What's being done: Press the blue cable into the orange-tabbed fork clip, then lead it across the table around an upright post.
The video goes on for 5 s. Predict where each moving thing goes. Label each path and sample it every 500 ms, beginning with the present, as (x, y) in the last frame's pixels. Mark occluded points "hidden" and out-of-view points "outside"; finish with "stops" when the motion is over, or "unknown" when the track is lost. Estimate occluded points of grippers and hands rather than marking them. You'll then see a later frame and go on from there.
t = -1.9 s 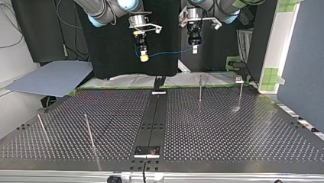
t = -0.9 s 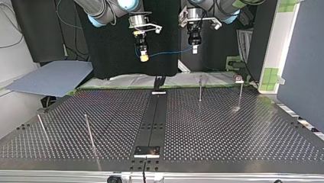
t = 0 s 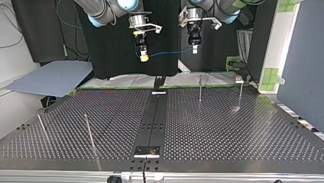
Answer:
blue cable: (175, 52) (175, 52) (176, 50) (177, 51) (180, 46) (181, 46) (182, 48) (185, 52) (188, 57) (189, 59) (188, 67)
robot's left gripper: (195, 53) (195, 53) (196, 50) (196, 50) (196, 50) (194, 48) (196, 49) (201, 54) (208, 60) (211, 58) (208, 66)
robot's right gripper: (145, 58) (145, 58) (145, 58) (147, 58) (157, 50) (160, 53) (164, 55) (164, 58) (163, 62) (163, 65) (161, 73)

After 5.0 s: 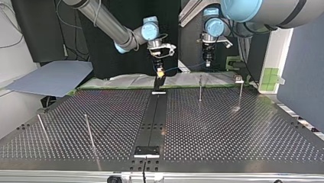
blue cable: (188, 67) (187, 71) (187, 71) (184, 71) (184, 72) (184, 75) (183, 76) (182, 77) (181, 80) (181, 82) (183, 82)
robot's left gripper: (208, 66) (213, 71) (211, 71) (210, 70) (209, 72) (208, 76) (209, 77) (209, 80) (208, 84) (211, 88) (217, 90)
robot's right gripper: (161, 73) (156, 73) (156, 74) (153, 75) (153, 77) (153, 78) (153, 79) (151, 81) (147, 84) stops

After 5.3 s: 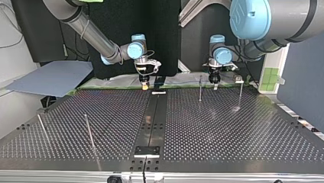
robot's left gripper: (214, 87) (212, 79) (210, 73) (207, 74) (205, 74) (205, 74) (204, 73) (200, 72) (196, 75) (194, 71) (192, 76)

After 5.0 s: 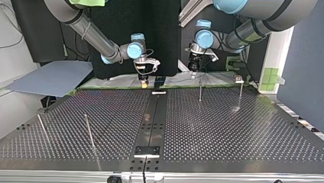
blue cable: (181, 80) (181, 80) (181, 80) (181, 81) (181, 81) (181, 81) (180, 81) (177, 84) (173, 90) (171, 95) (170, 99)
robot's left gripper: (192, 76) (191, 78) (192, 80) (192, 82) (193, 83) (193, 84) (193, 84) (188, 86) (181, 91) (181, 99) (181, 100)
robot's right gripper: (145, 84) (145, 84) (145, 84) (145, 84) (146, 84) (145, 84) (145, 84) (145, 86) (143, 94) (141, 101) (138, 110)

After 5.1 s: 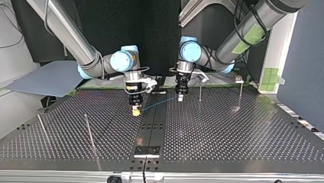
blue cable: (170, 100) (168, 104) (166, 107) (162, 110) (159, 114) (158, 119) (156, 124) (154, 126) (151, 129) (147, 132) (145, 135)
robot's left gripper: (181, 101) (181, 103) (178, 107) (174, 112) (171, 115) (170, 118) (169, 124) (169, 125) (167, 130) (163, 133) (160, 136)
robot's right gripper: (138, 111) (136, 117) (132, 121) (126, 126) (123, 131) (121, 136) (115, 139) (110, 141) (104, 143) (98, 145) (93, 146)

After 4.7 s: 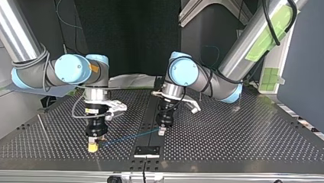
blue cable: (146, 133) (143, 137) (138, 141) (131, 143) (125, 145) (116, 146) (108, 144) (104, 139) (100, 133) (101, 132) (102, 130)
robot's left gripper: (162, 134) (159, 138) (155, 143) (149, 146) (146, 151) (135, 151) (130, 150) (124, 139) (124, 138) (120, 134) (124, 126)
robot's right gripper: (96, 146) (91, 146) (84, 147) (74, 148) (68, 147) (61, 146) (51, 145) (49, 138) (61, 125) (67, 121) (74, 113)

